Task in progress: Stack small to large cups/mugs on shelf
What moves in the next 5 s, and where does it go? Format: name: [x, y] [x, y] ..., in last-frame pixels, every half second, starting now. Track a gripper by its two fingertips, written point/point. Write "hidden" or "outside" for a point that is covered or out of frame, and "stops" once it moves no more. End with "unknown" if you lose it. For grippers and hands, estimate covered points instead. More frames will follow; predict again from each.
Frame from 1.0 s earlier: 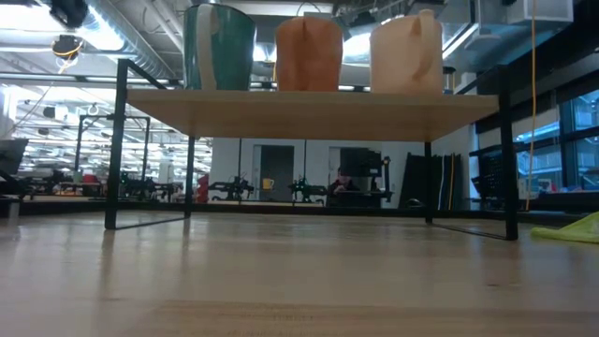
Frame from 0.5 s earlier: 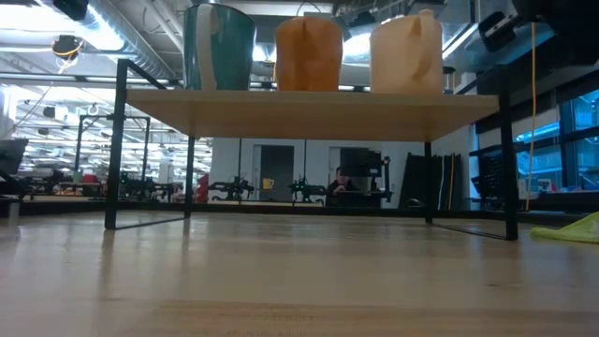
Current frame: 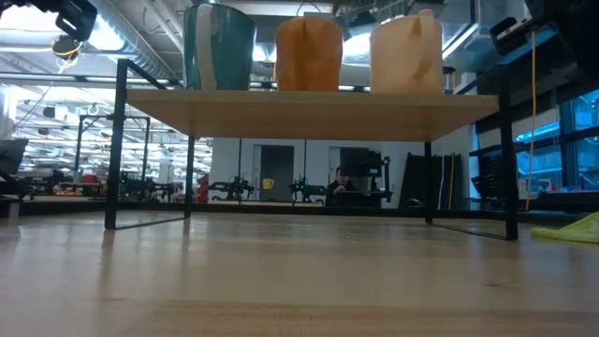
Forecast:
robot's left gripper: outside outside outside [150, 13]/[147, 8] [160, 76]/[157, 71] [150, 124]/[150, 120] stops
robot's right gripper: outside outside outside outside outside outside [498, 73]/[491, 81] [490, 80]/[484, 88] stops

